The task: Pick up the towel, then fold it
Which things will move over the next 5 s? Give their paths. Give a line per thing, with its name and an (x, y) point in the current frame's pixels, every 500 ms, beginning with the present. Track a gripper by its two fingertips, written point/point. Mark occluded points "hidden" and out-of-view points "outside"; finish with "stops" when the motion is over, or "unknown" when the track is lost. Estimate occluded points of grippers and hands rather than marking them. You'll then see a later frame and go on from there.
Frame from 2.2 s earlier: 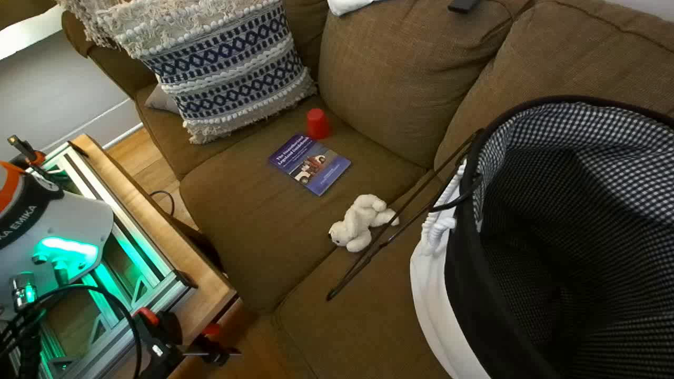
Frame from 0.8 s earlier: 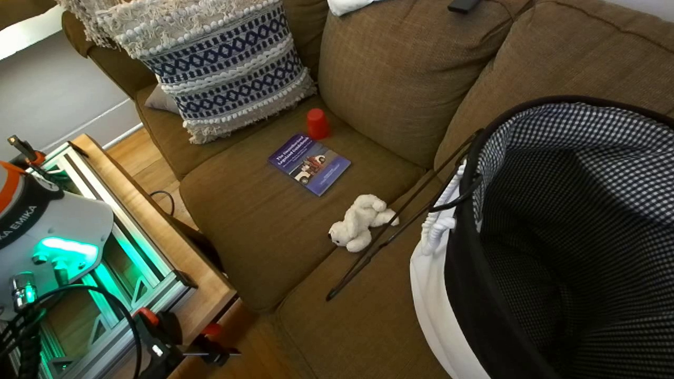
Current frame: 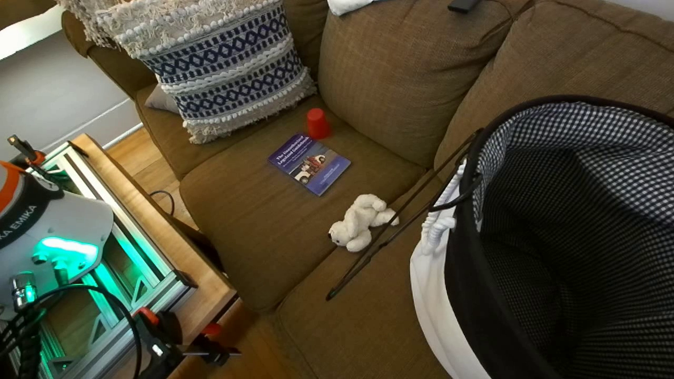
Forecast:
white towel: (350, 3) (350, 3) (350, 3) (350, 3) (350, 3) (350, 3) (350, 3) (350, 3) hidden hidden (301, 24)

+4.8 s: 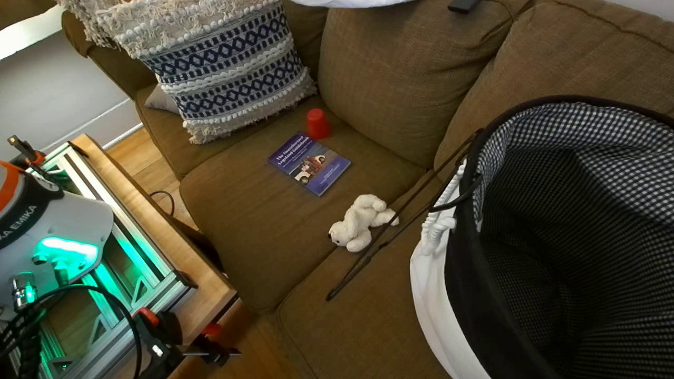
white towel: (348, 1) (231, 57) (247, 56) (221, 88) (197, 135) (193, 160) (215, 156) (286, 153) (311, 154) (325, 153) (324, 134)
gripper: outside (214, 3)/(215, 4) (215, 3)/(216, 4) (190, 46)/(192, 47) (148, 113)/(150, 113) (156, 147)/(159, 147) (190, 145)/(193, 145) (273, 138)/(275, 137) (307, 148)/(309, 146) (318, 138)/(320, 136) (311, 112)/(314, 111)

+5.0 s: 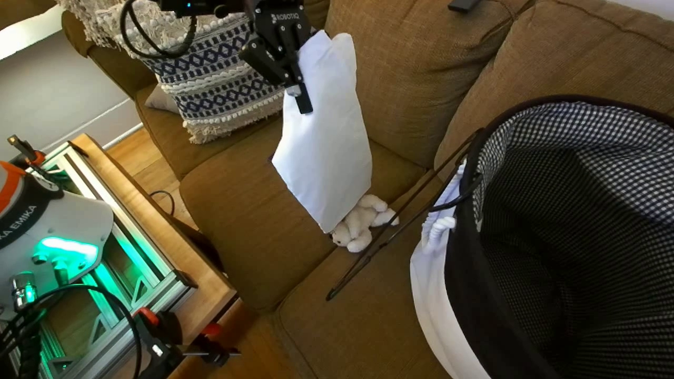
white towel: (324, 134) (324, 132) (319, 120) (313, 102) (309, 91) (312, 98) (315, 105) (324, 109) (334, 113) (345, 117) (322, 146)
gripper: (311, 112)/(314, 111) (305, 112)/(308, 111) (308, 54)/(310, 53) (292, 45)/(293, 45) (294, 48)/(295, 47) (291, 50)/(292, 49) (297, 79)/(298, 79) (355, 66)/(357, 64) outside (340, 76)/(341, 75) (293, 123)/(294, 122)

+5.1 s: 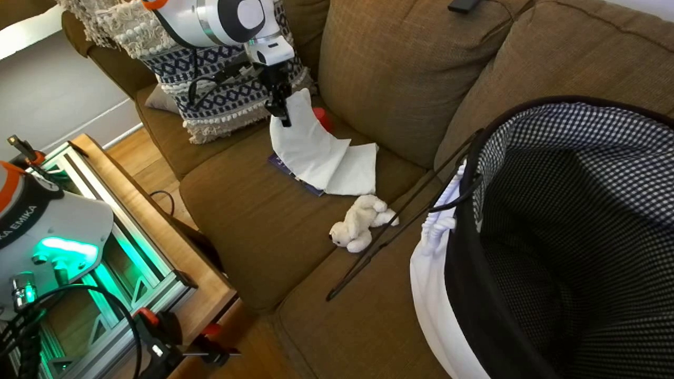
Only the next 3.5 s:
white towel: (319, 151) (311, 149) (293, 140) (305, 147) (318, 152) (322, 155) (326, 157) (327, 158)
gripper: (289, 125)/(289, 124) (276, 128)/(276, 127) (248, 110)/(247, 109) (279, 126)/(279, 125) (304, 134)/(304, 133) (319, 140)/(319, 139) (325, 152)/(325, 152) (334, 149)/(336, 147)

